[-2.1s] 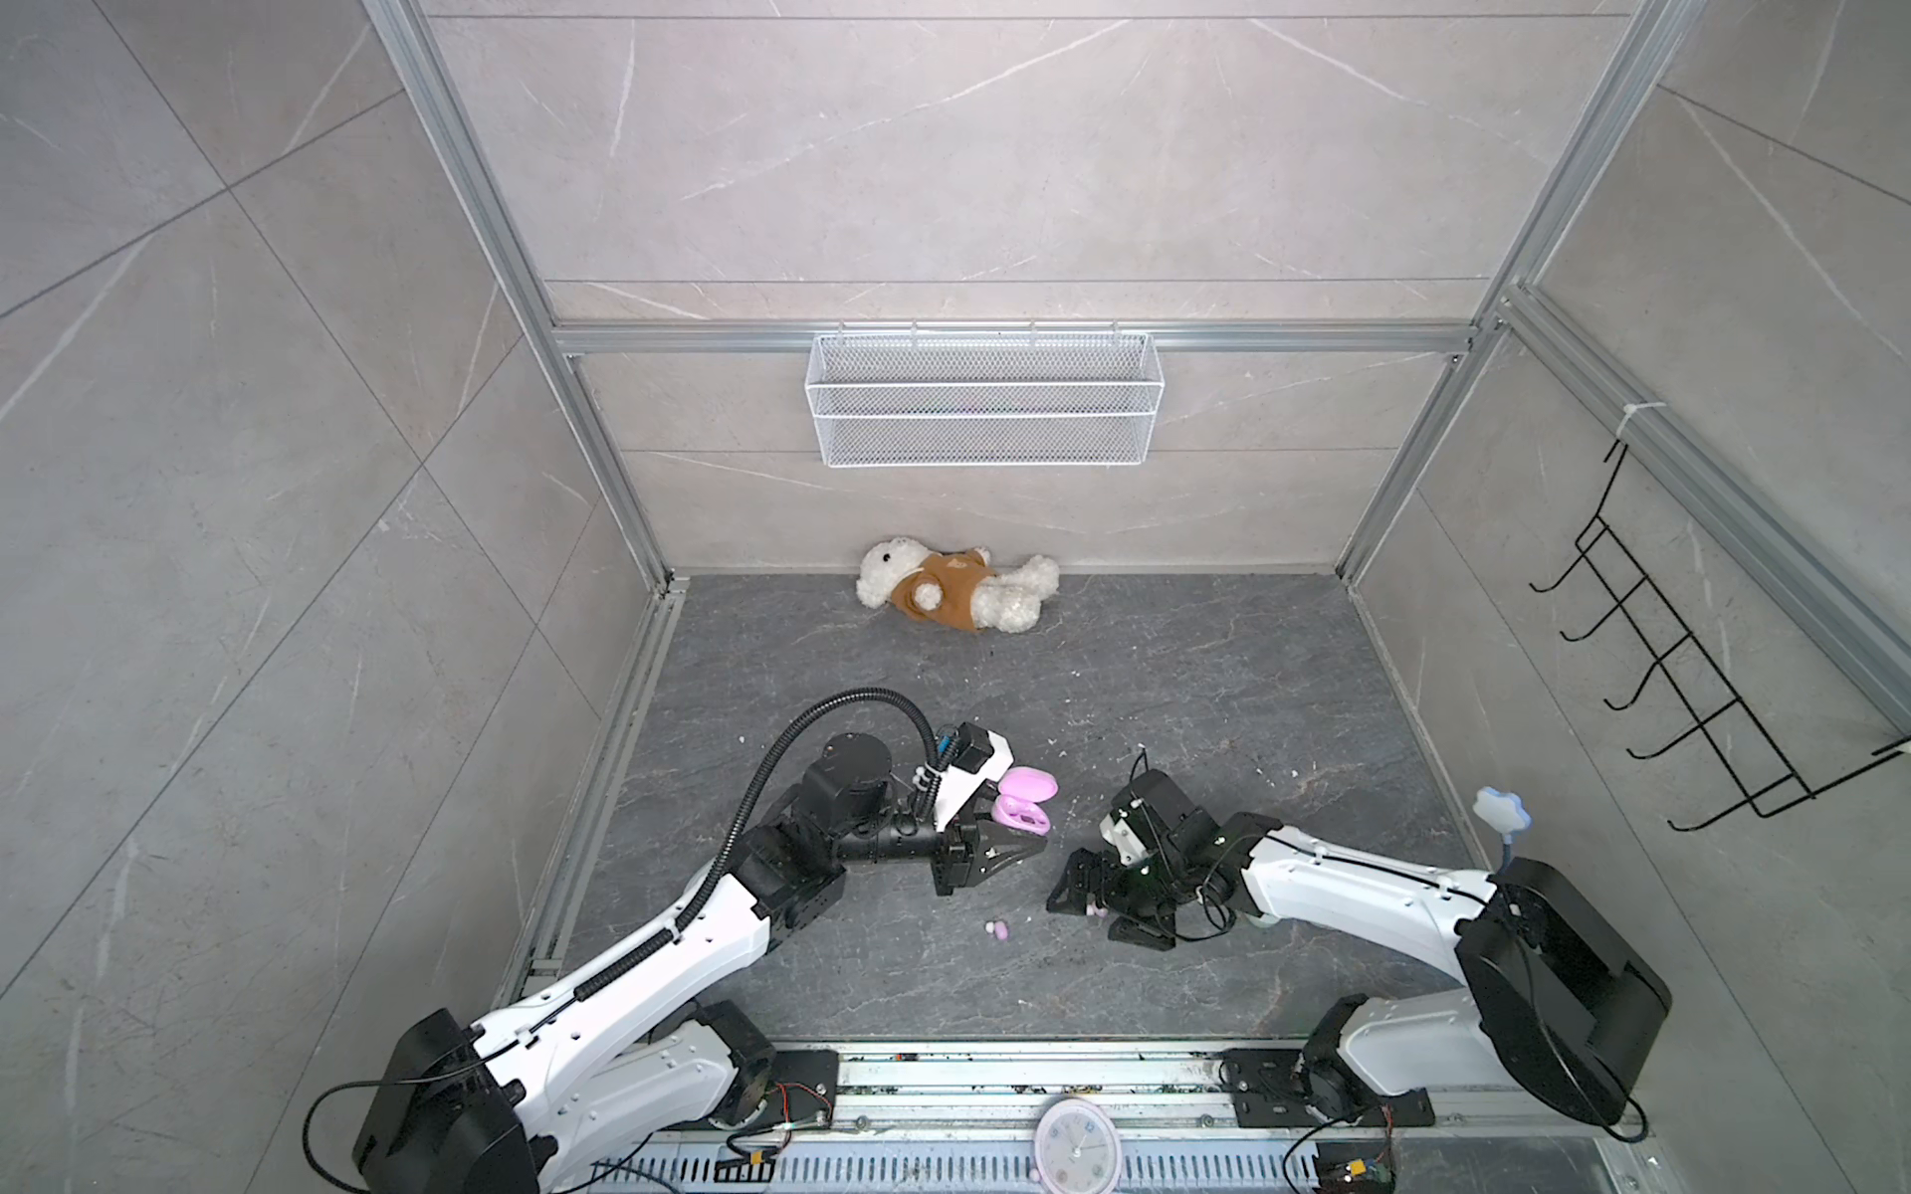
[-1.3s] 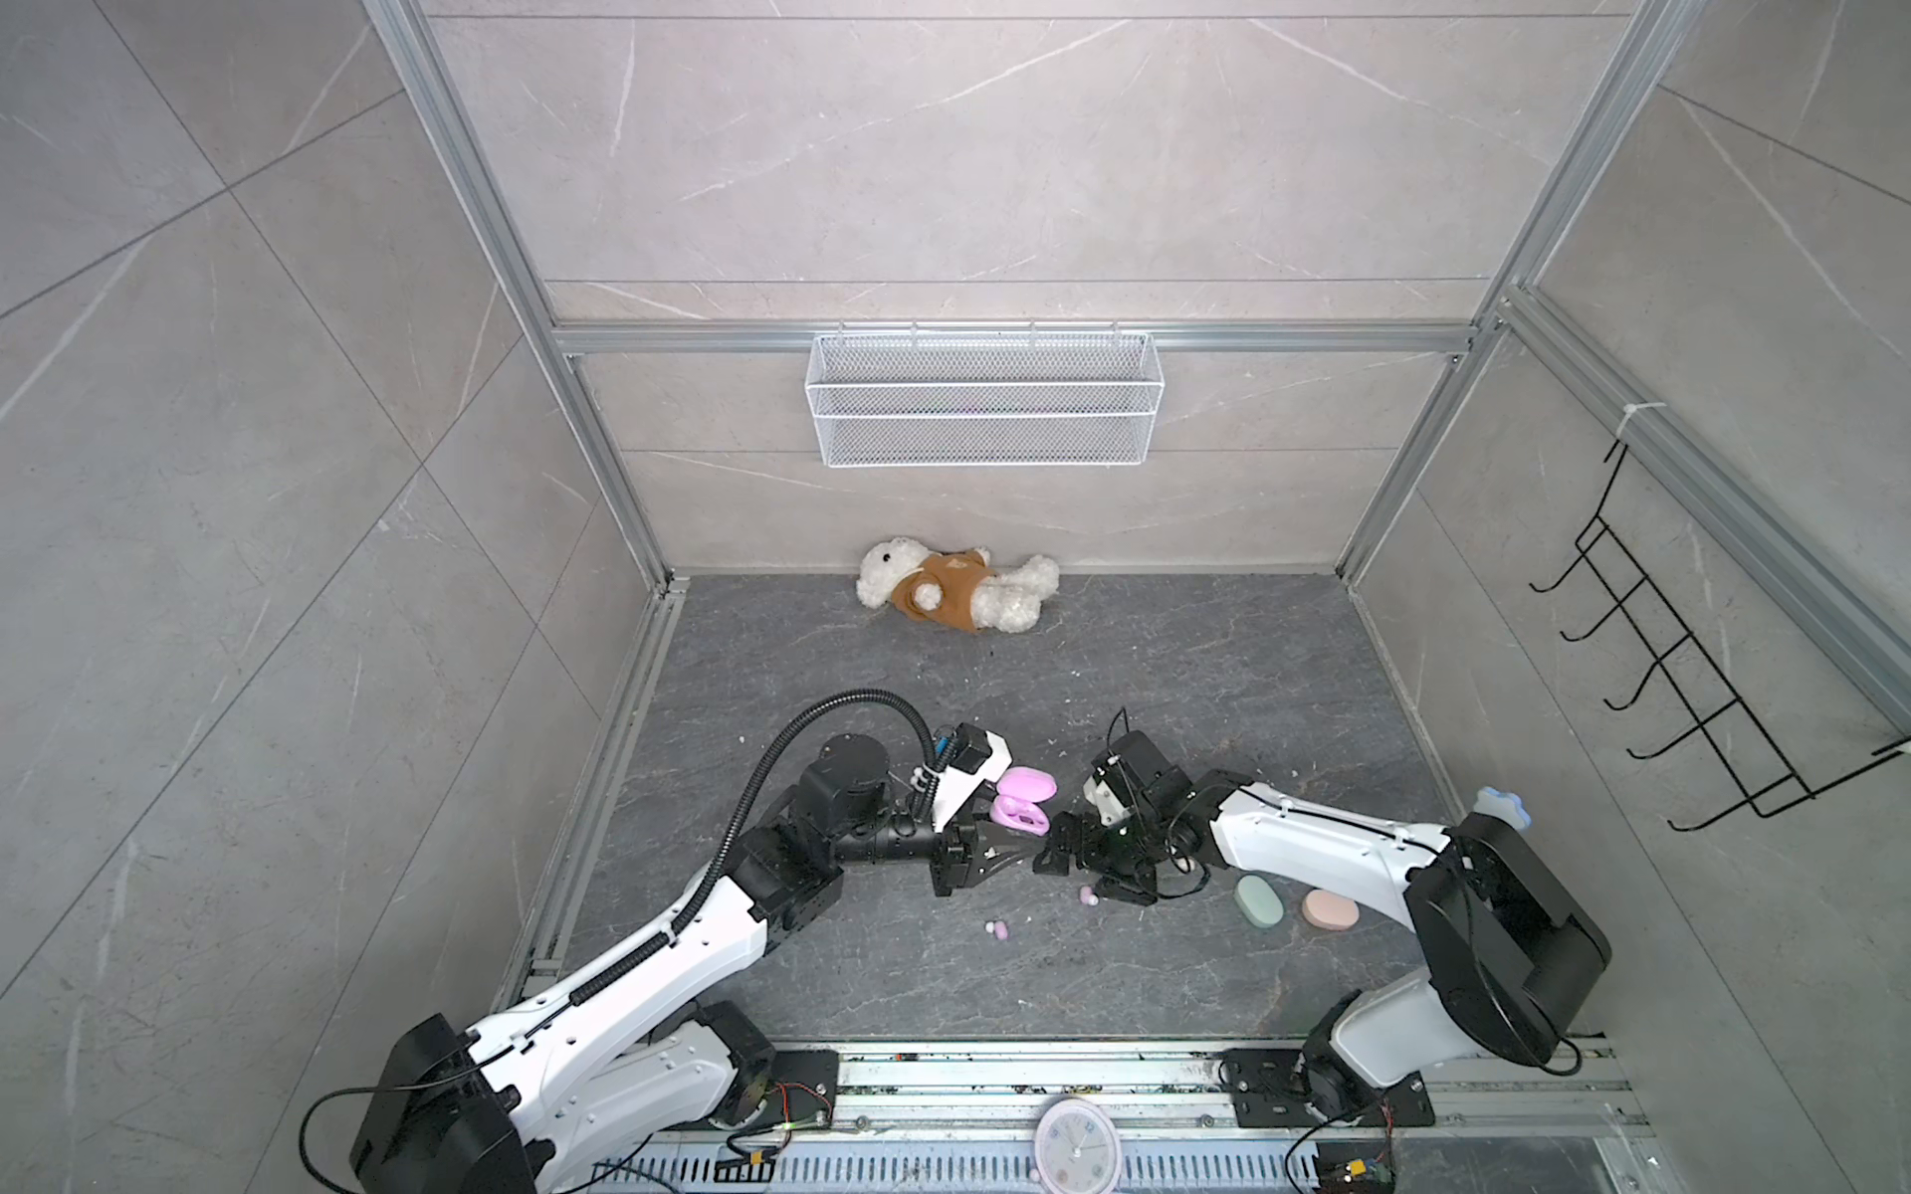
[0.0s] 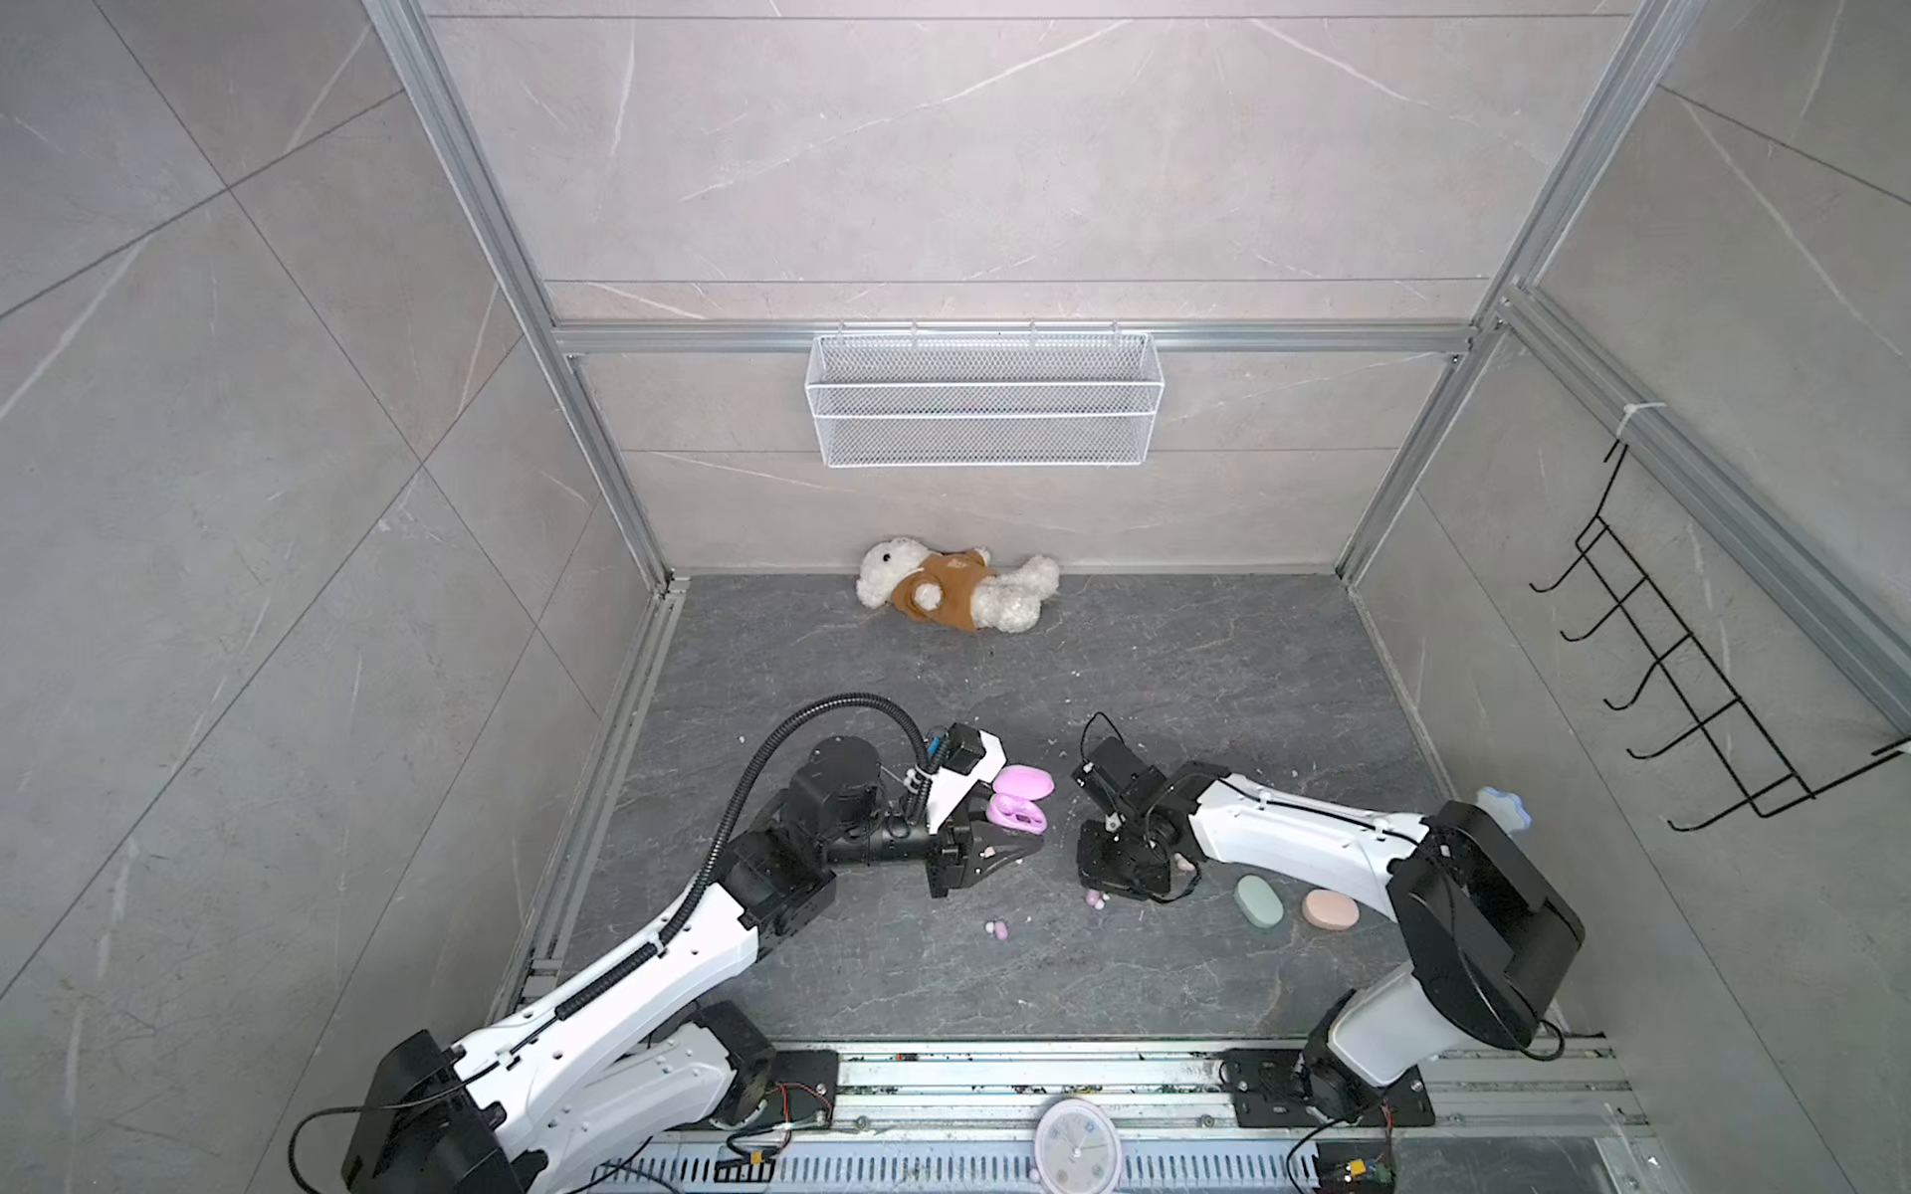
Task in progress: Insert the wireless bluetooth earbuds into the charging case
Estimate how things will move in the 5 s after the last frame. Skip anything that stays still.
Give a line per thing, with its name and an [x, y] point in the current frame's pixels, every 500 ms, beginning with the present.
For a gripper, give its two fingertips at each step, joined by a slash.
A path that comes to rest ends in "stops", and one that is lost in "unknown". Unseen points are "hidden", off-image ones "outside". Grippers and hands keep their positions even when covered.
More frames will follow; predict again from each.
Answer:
pink charging case: [1021, 797] [1020, 796] [1018, 794] [1020, 792] [1043, 771] [1084, 740] [1098, 738] stops
pink earbud: [1093, 898] [1094, 900] [1095, 901] [1103, 893] [1126, 829] [1153, 767] [1129, 762] [1120, 763] stops
left gripper: [1042, 842]/[1021, 806] [1041, 840]/[1020, 805] [1039, 839]/[1018, 803] [1043, 835]/[1022, 801] [1067, 813]/[1046, 780] [1105, 782]/[1084, 749] [1121, 784]/[1098, 749] stops
right gripper: [1081, 881]/[1108, 893] [1081, 885]/[1106, 895] [1081, 889]/[1105, 898] [1088, 882]/[1108, 890] [1116, 815]/[1127, 824] [1144, 746]/[1150, 758] [1122, 744]/[1128, 756] [1115, 741]/[1120, 753] stops

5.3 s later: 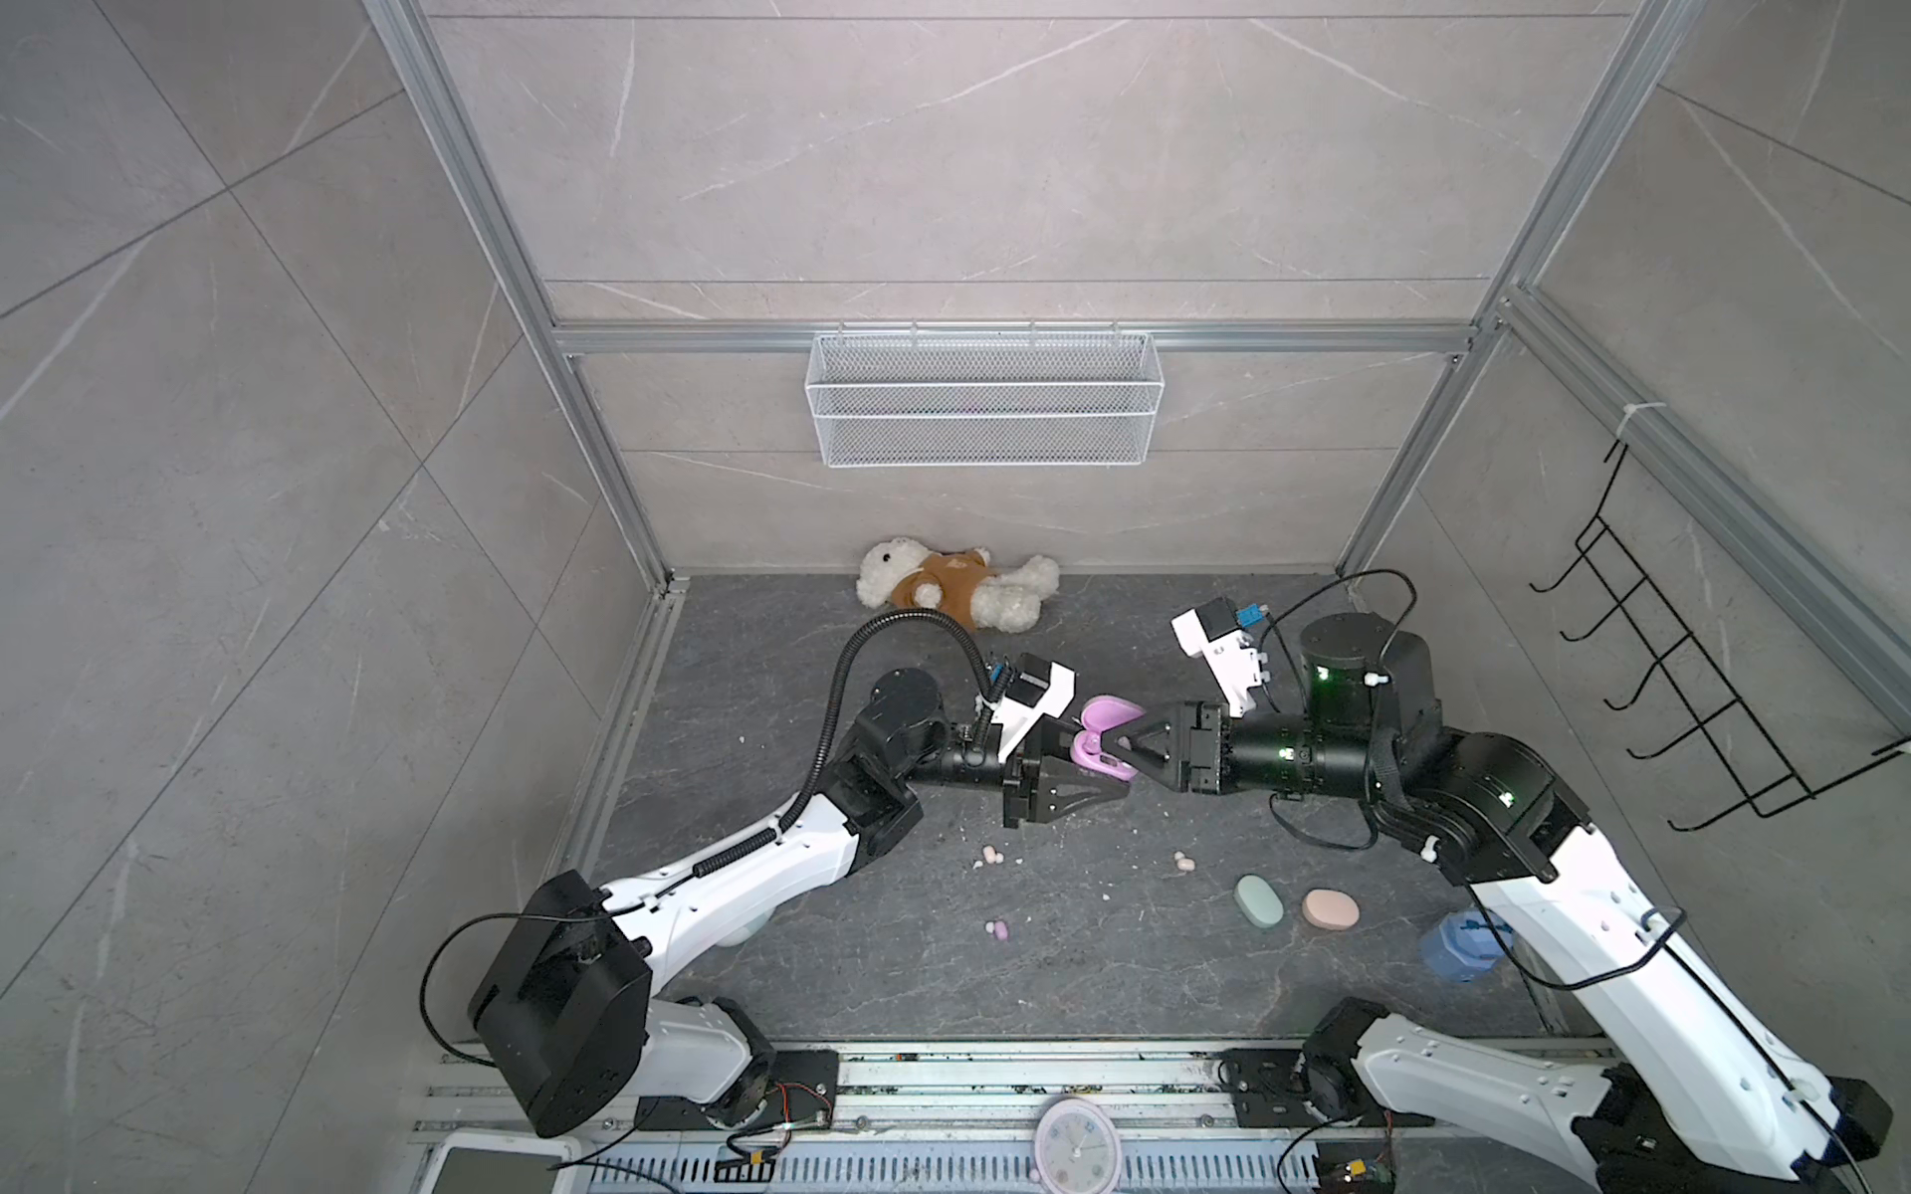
pink charging case: [1105, 734] [1105, 731] [1096, 746] [1004, 691] [953, 655] [941, 635] [941, 633] [942, 633] [942, 640] [938, 669] [939, 670]
pink earbud: [1111, 758] [1111, 758] [1105, 767] [1015, 710] [964, 673] [952, 653] [953, 651] [954, 651] [954, 658] [950, 687] [951, 688]
left gripper: [1129, 788]/[1105, 749] [1129, 785]/[1105, 746] [1117, 797]/[1096, 758] [1029, 737]/[1004, 705] [980, 698]/[953, 669] [970, 674]/[944, 647] [971, 672]/[944, 645] [972, 672]/[945, 645] [973, 680]/[946, 653] [971, 713]/[944, 684] [972, 713]/[945, 685]
right gripper: [1102, 737]/[1108, 749] [1099, 734]/[1105, 749] [1108, 734]/[1114, 746] [1067, 858]/[1088, 885] [1008, 923]/[1040, 975] [979, 937]/[1018, 984] [981, 932]/[1016, 976] [988, 920]/[1021, 959] [992, 908]/[1019, 941] [984, 899]/[997, 922] [978, 904]/[994, 922]

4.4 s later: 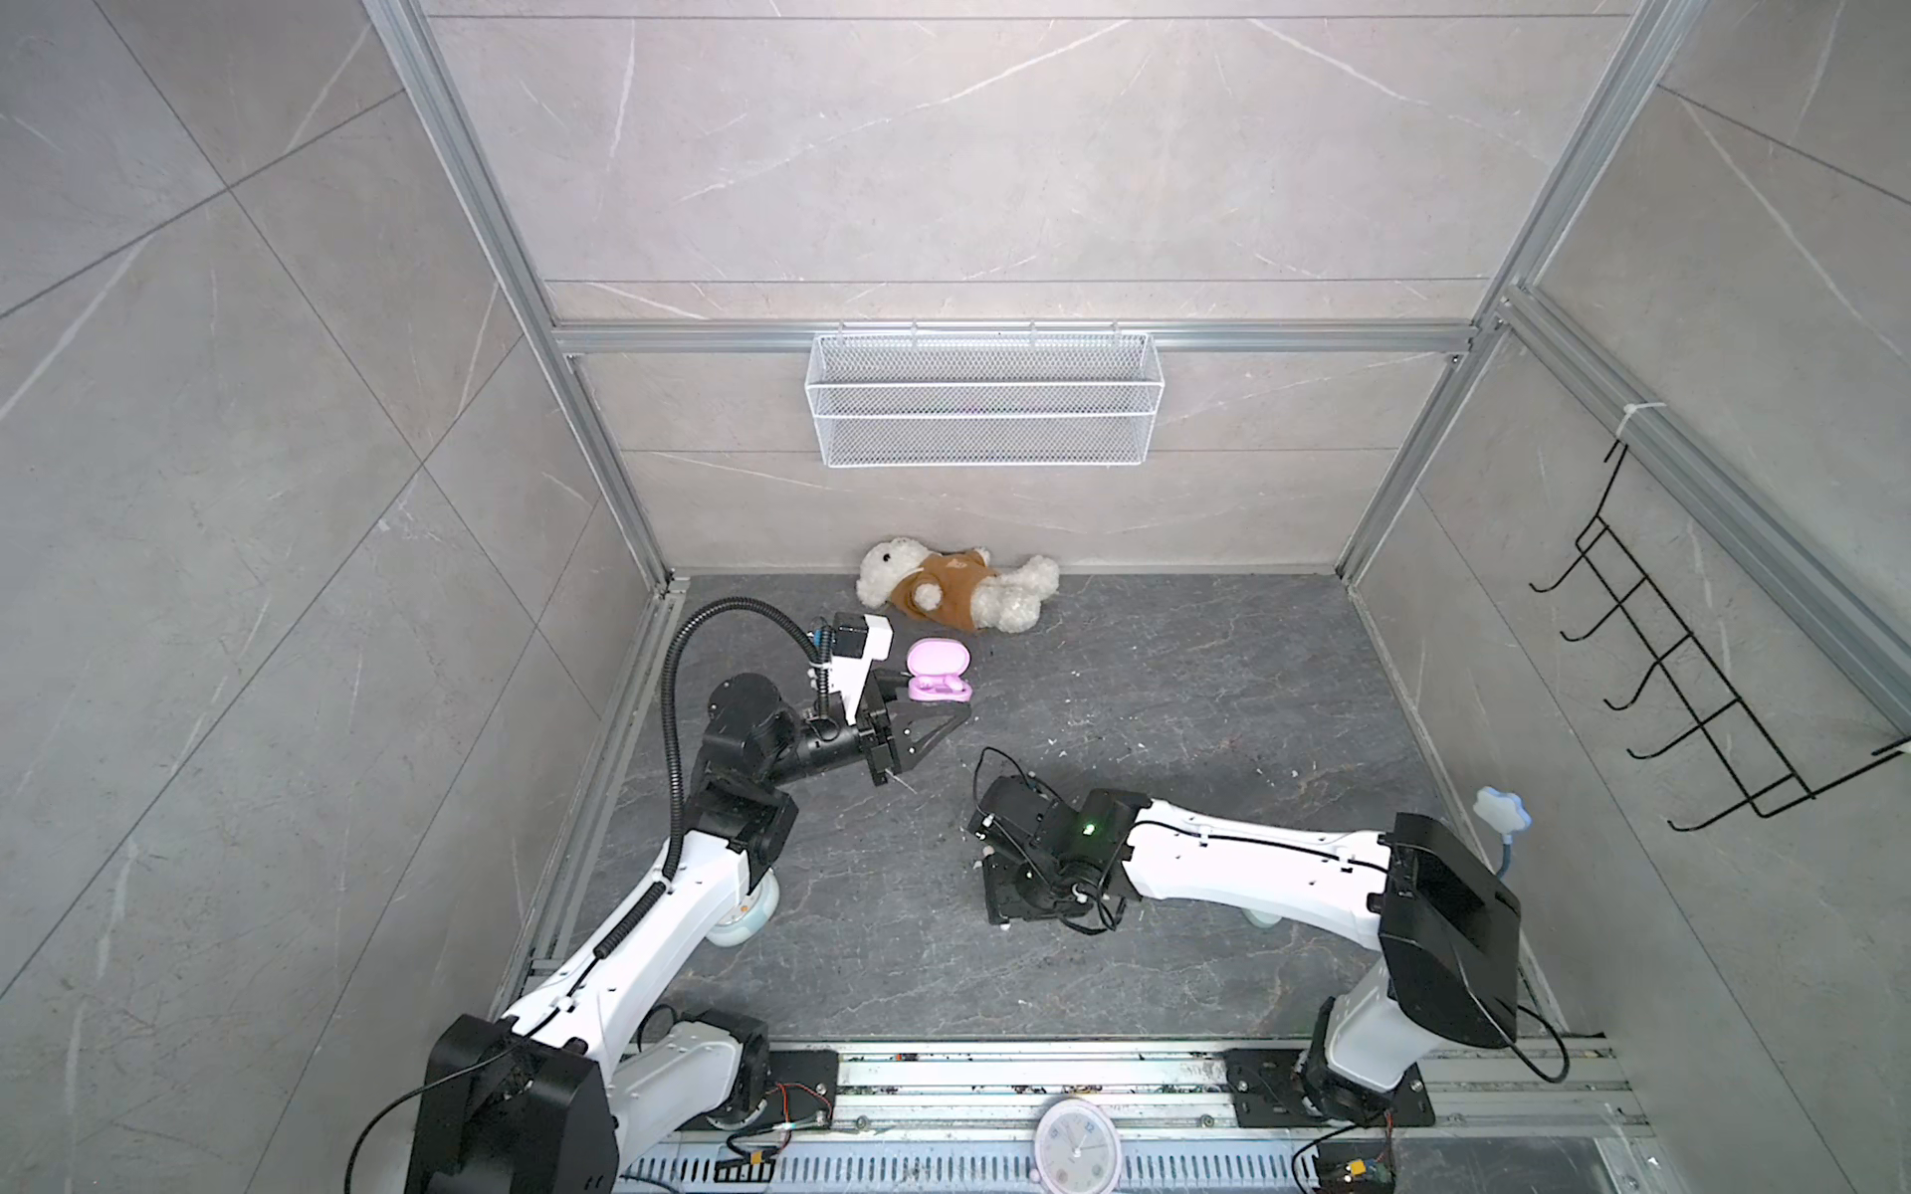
pink charging case: [938, 669] [939, 670] [941, 672] [941, 672] [941, 672] [939, 672] [938, 672] [982, 687] [1048, 693] [1058, 694] [1068, 695]
pink earbud: [950, 687] [951, 688] [952, 690] [952, 690] [952, 690] [951, 690] [950, 690] [994, 704] [1060, 710] hidden hidden
left gripper: [970, 713]/[944, 684] [972, 713]/[945, 685] [973, 713]/[947, 687] [973, 713]/[947, 687] [973, 713]/[947, 687] [972, 713]/[945, 687] [970, 713]/[944, 687] [1012, 728]/[985, 698] [1072, 737]/[1048, 704] [1082, 740]/[1057, 707] [1092, 743]/[1066, 710]
right gripper: [985, 898]/[997, 922] [979, 903]/[994, 922] [973, 907]/[991, 922] [976, 910]/[991, 922] [979, 916]/[991, 922] [979, 915]/[991, 921] [982, 898]/[994, 907] [1057, 812]/[1063, 824] [1108, 693]/[1111, 704] [1091, 693]/[1094, 704] [1074, 693]/[1077, 704]

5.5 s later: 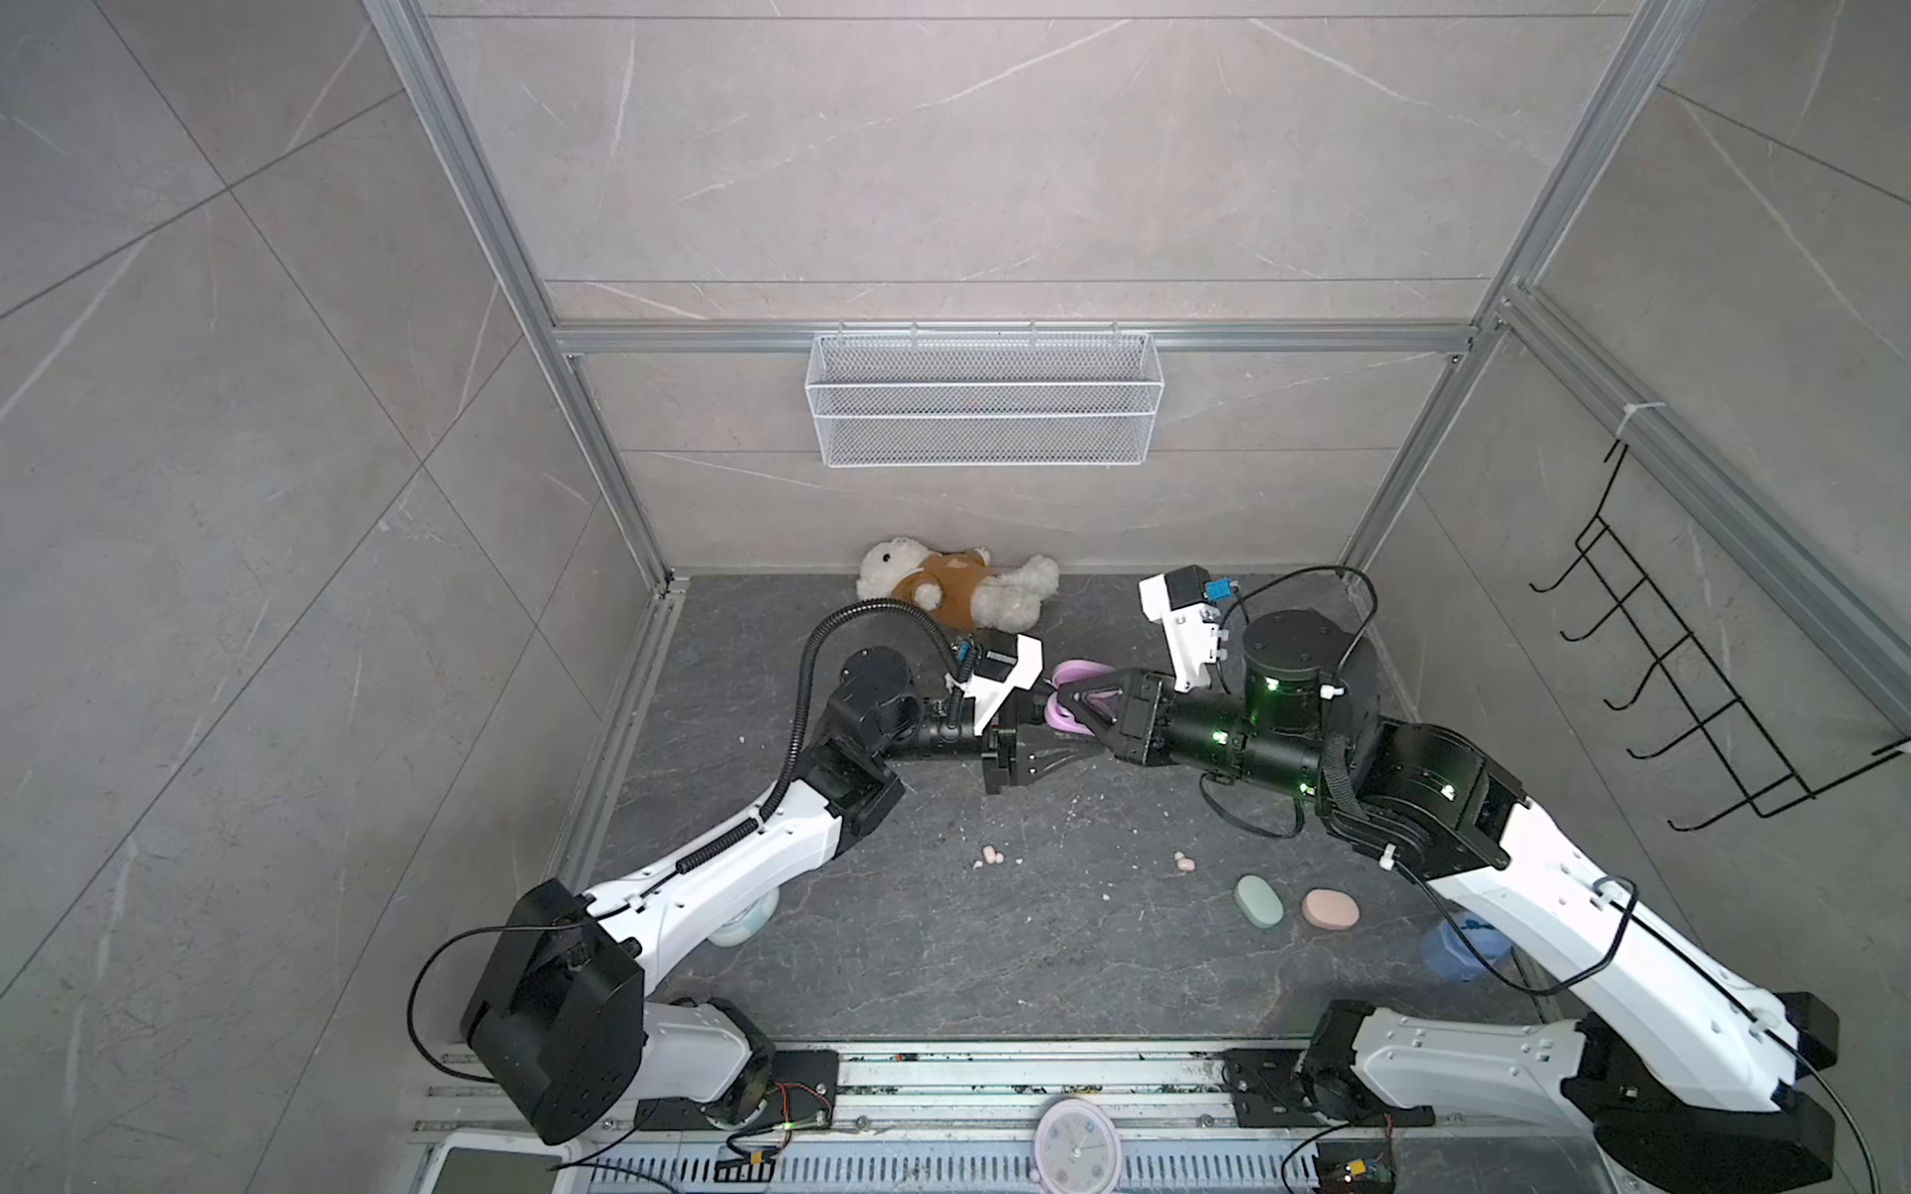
pink charging case: [1078, 696] [1078, 698] [1078, 698] [1078, 698] [1078, 698] [1075, 701] [1072, 710] [1070, 732] [1067, 753] [1066, 767] [1066, 771]
left gripper: [1102, 746]/[1075, 713] [1102, 748]/[1075, 713] [1103, 748]/[1075, 713] [1104, 746]/[1075, 713] [1105, 743]/[1075, 713] [1102, 749]/[1075, 713] [1099, 752]/[1075, 719] [1094, 769]/[1070, 735] [1089, 785]/[1066, 750] [1087, 797]/[1063, 761] [1088, 803]/[1062, 762]
right gripper: [1057, 693]/[1060, 704] [1053, 695]/[1058, 707] [1057, 696]/[1062, 708] [1068, 697]/[1072, 709] [1078, 698]/[1081, 710] [1096, 654]/[1102, 666] [1075, 663]/[1081, 675] [1066, 693]/[1087, 715] [1056, 724]/[1093, 755] [1050, 744]/[1096, 779] [1047, 750]/[1096, 782]

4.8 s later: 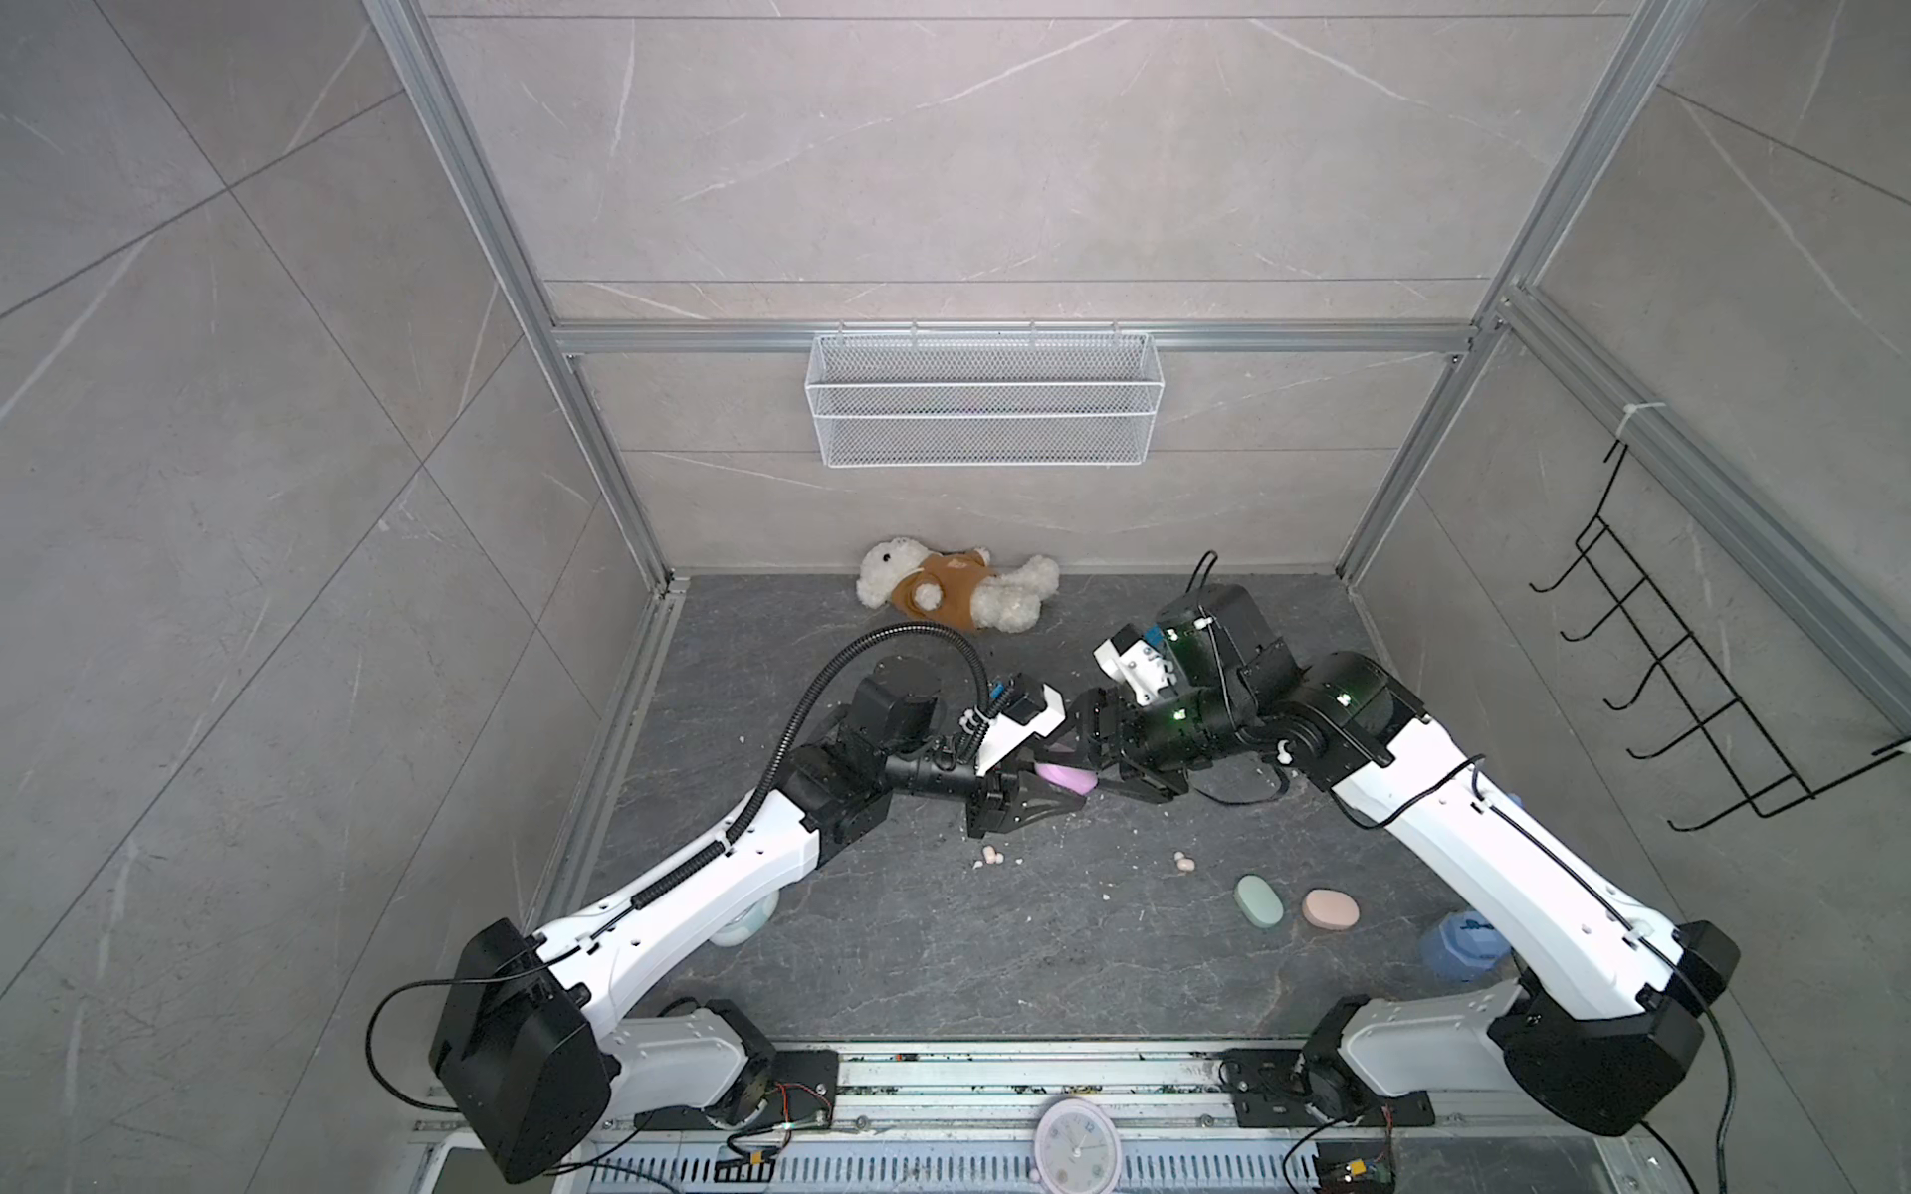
pink charging case: [1066, 770] [1066, 772] [1129, 770] [1235, 804] [1231, 818] [1222, 817] stops
left gripper: [1087, 800]/[1063, 764] [1089, 807]/[1061, 759] [1078, 821]/[1036, 746] [1041, 812]/[991, 746] [1037, 807]/[986, 746] [1042, 800]/[989, 744] [1039, 786]/[985, 737] [1019, 755]/[963, 719] [1006, 729]/[948, 699] stops
right gripper: [1048, 749]/[1096, 782] [1046, 752]/[1096, 782] [1105, 752]/[1158, 785] [1214, 786]/[1262, 816] [1210, 800]/[1257, 830] [1197, 799]/[1250, 831] [1182, 797]/[1253, 833] [1193, 784]/[1281, 833] [1246, 800]/[1339, 871] [1283, 848]/[1367, 938] [1278, 860]/[1356, 949]

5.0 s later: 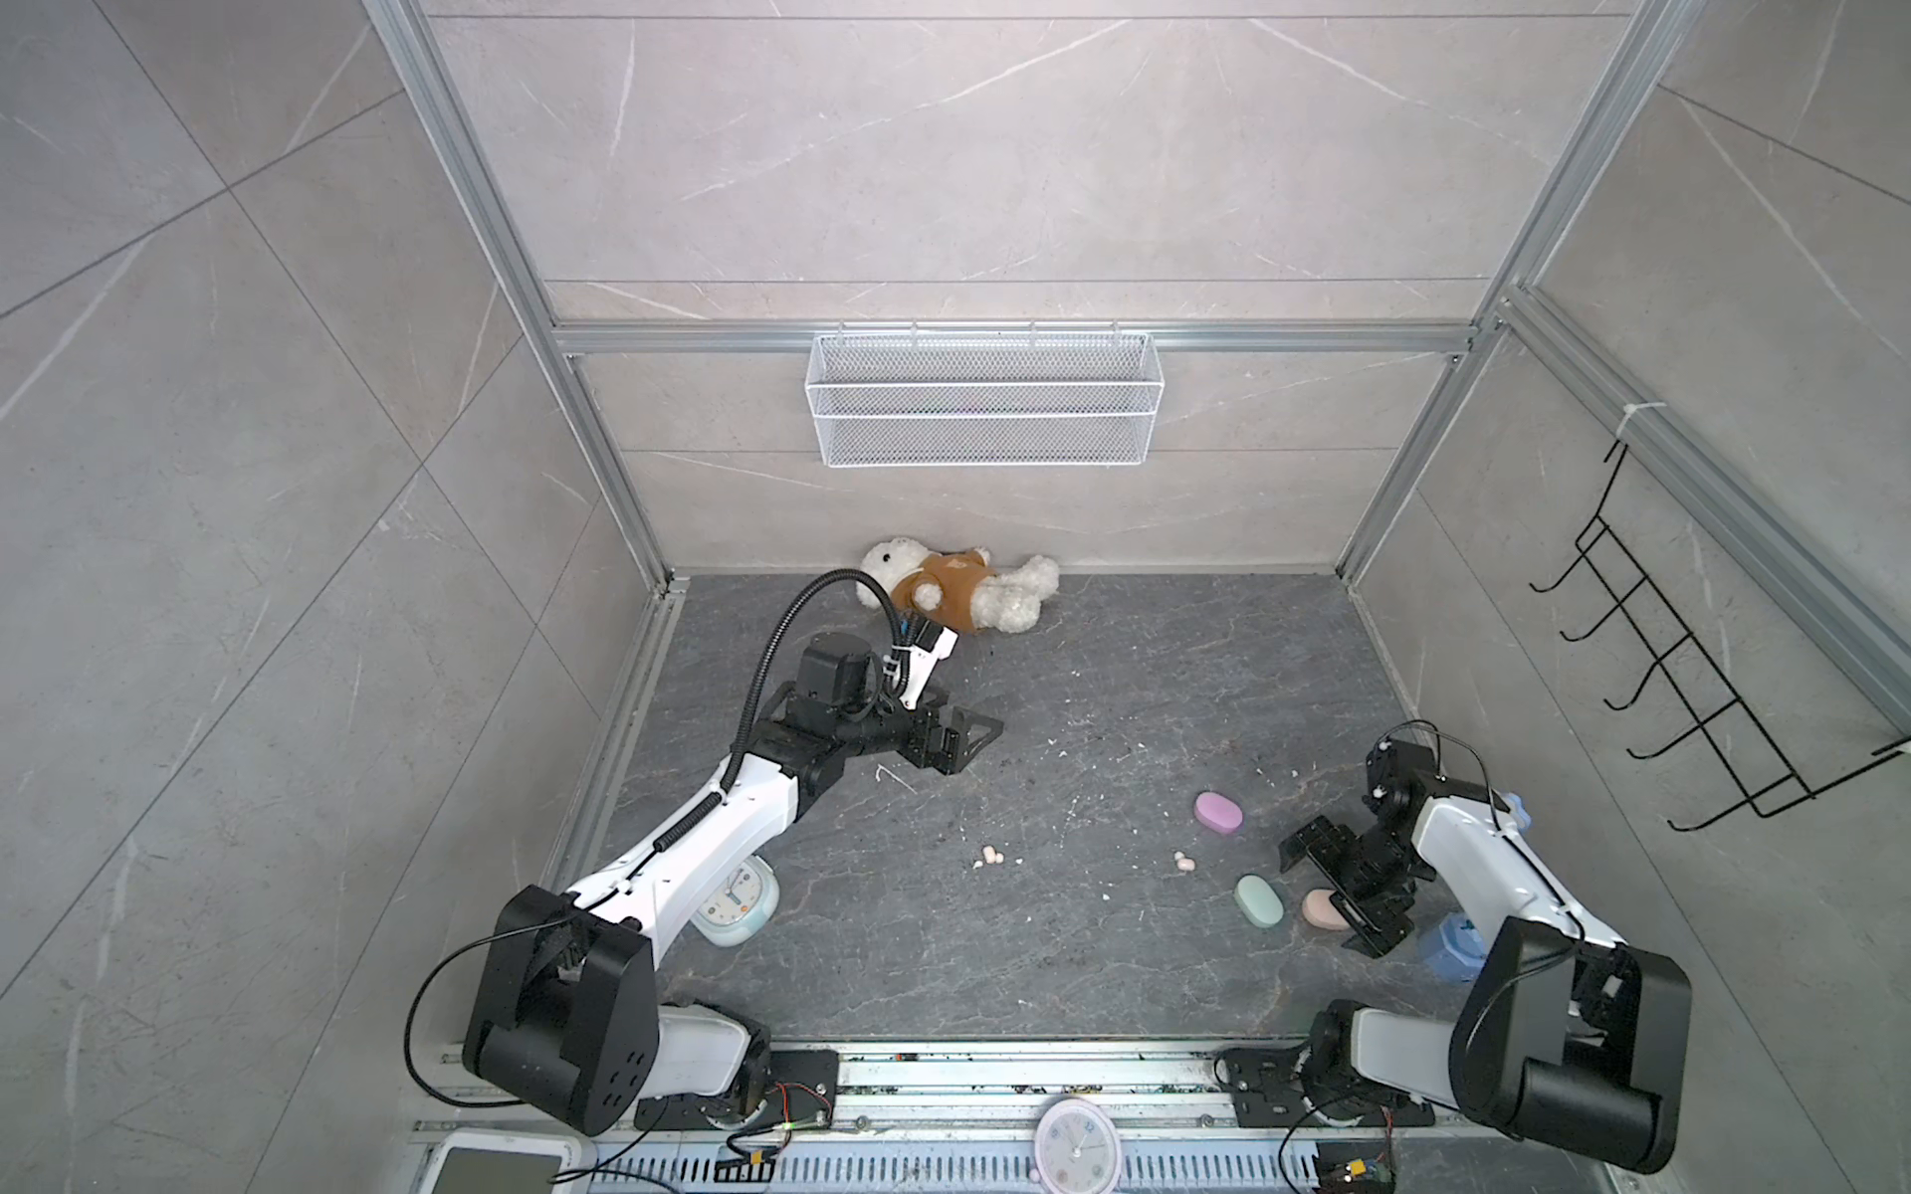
peach charging case: [1329, 907] [1326, 898] [1310, 875] [1306, 870] [1305, 869] [1305, 869] [1304, 868] [1298, 861] [1277, 839] [1212, 807] [1114, 779]
left gripper: [1003, 722]/[947, 693] [1003, 722]/[947, 693] [1003, 722]/[947, 693] [1003, 722]/[947, 693] [1003, 724]/[947, 693] [1003, 725]/[947, 693] [1003, 725]/[947, 693] [1004, 727]/[948, 694] [1010, 734]/[956, 699] [1027, 778]/[982, 730] [1045, 848]/[1021, 776]
right gripper: [1278, 860]/[1356, 949] [1281, 833]/[1356, 919] [1270, 799]/[1350, 883] [1276, 807]/[1350, 883] [1280, 819]/[1346, 891] [1278, 825]/[1338, 897] [1279, 829]/[1332, 895] [1278, 828]/[1326, 887] [1261, 806]/[1313, 872] [1196, 781]/[1250, 837] [1093, 761]/[1153, 800]

